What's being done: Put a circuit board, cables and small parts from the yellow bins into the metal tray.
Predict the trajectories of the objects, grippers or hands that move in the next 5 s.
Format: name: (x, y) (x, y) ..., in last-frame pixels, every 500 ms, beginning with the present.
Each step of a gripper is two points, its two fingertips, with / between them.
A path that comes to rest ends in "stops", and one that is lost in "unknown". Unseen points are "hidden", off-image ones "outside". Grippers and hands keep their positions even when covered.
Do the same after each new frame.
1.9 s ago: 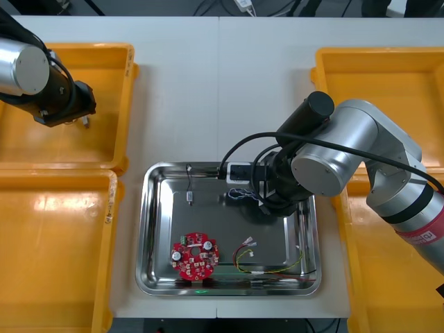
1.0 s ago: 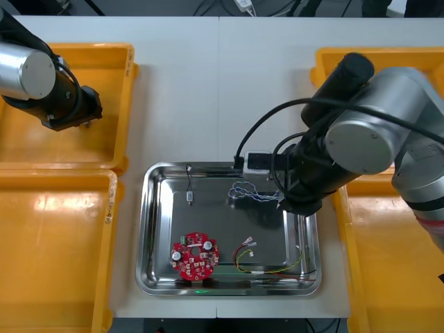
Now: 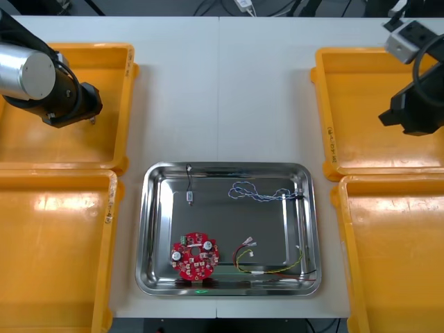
small silver motor with black wires: (87, 116) (87, 116) (90, 116) (89, 116) (89, 115) (90, 116) (87, 118) (79, 120) (76, 116) (92, 116) hidden
robot's left gripper: (90, 115)/(90, 115) (91, 115)/(88, 116) (97, 115)/(77, 123) (98, 114)/(78, 121) (98, 112)/(79, 120) (102, 115)/(84, 123) (96, 118)/(92, 120) (82, 121)/(77, 122) (80, 120)/(75, 120) (114, 118)/(108, 119) (155, 149)/(150, 151)
robot's right gripper: (381, 120)/(403, 103) (440, 129)/outside outside outside (443, 168)/outside (439, 171)/outside (437, 166)/outside stops

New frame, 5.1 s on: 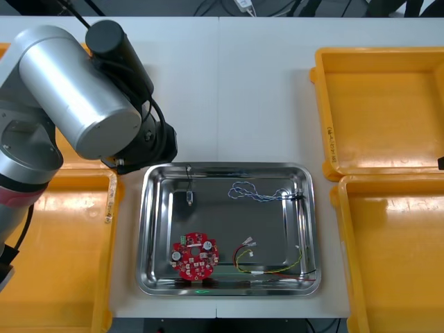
robot's left gripper: (157, 157)/(151, 158) (168, 180)/(163, 180) (177, 188)/(172, 189) (181, 189)/(174, 190) (191, 188)/(169, 190) (194, 188)/(171, 191) (178, 180)/(154, 183) (124, 155)/(98, 161) (65, 160)/(37, 164) (30, 170)/(1, 177) (18, 173)/outside

